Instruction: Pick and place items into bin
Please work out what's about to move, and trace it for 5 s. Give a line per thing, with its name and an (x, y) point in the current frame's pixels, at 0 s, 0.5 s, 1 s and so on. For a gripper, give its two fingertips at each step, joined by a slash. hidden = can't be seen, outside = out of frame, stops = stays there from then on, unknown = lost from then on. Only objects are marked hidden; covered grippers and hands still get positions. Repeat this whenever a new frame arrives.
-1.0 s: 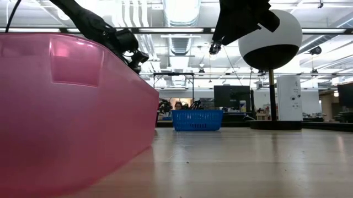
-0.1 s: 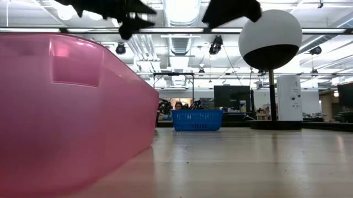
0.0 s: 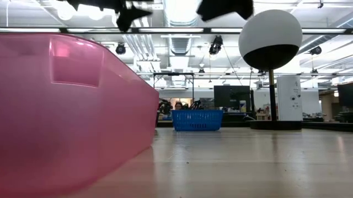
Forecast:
robot's left gripper: (153, 11)/(153, 0) outside outside outside (106, 6)/(106, 6) (106, 9)/(106, 9) (92, 23)/(92, 23) (88, 33)/(88, 33) (87, 32)/(87, 32) (86, 44)/(86, 44) (86, 48)/(86, 48)
robot's right gripper: (200, 17)/(204, 22) outside outside (265, 4)/(265, 4) (278, 22)/(278, 22) (279, 22)/(279, 22) (281, 22)/(281, 22) (287, 32)/(287, 33) (279, 41)/(279, 41) (281, 49)/(281, 49) (281, 49)/(280, 49)

